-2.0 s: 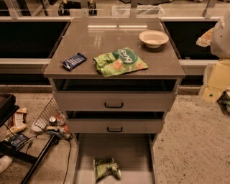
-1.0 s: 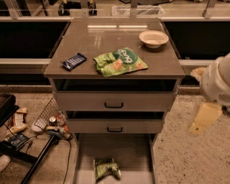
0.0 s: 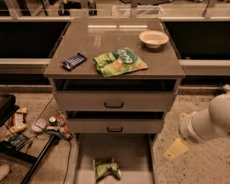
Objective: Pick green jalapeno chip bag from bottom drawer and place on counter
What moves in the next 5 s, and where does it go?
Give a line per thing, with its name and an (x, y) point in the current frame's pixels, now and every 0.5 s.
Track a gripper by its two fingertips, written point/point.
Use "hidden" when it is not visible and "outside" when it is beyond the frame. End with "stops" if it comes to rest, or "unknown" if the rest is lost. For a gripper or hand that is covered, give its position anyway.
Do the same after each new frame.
robot gripper with yellow fingers: (166, 157)/(181, 115) (162, 159)/(176, 117) (142, 168)/(156, 130) (127, 172)/(139, 139) (117, 177)/(127, 145) (116, 177)/(125, 145) (112, 174)/(120, 145) (108, 175)/(114, 149) (105, 174)/(109, 152) (102, 172)/(105, 156) (101, 169)/(102, 157)

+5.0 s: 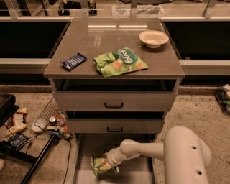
green jalapeno chip bag: (104, 165) (111, 156) (120, 144) (133, 137) (148, 129) (149, 127) (148, 121) (150, 94) (151, 61) (158, 37) (164, 25)
robot gripper with yellow fingers: (101, 169)/(102, 157) (108, 159)/(109, 147) (117, 147)/(118, 135) (128, 139)/(130, 126) (142, 132)/(144, 119) (142, 130)/(144, 117) (141, 123)/(143, 110) (142, 97)/(144, 82) (142, 64)/(144, 49) (148, 40)/(151, 24) (155, 28)/(158, 10)

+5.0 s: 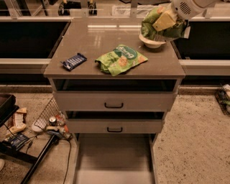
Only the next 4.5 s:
green jalapeno chip bag: (164, 25) (161, 21) (160, 20) (140, 14) (121, 8) (109, 14) (97, 22) (98, 23) (99, 26) (99, 31)
robot gripper with yellow fingers: (155, 28)/(158, 10) (153, 23)/(157, 8) (152, 23)/(156, 7) (134, 15)/(138, 2) (116, 6)/(120, 0) (104, 13)/(107, 4) (93, 21)/(97, 12) (94, 21)/(97, 12) (92, 22)/(101, 12) (90, 24)/(106, 11)

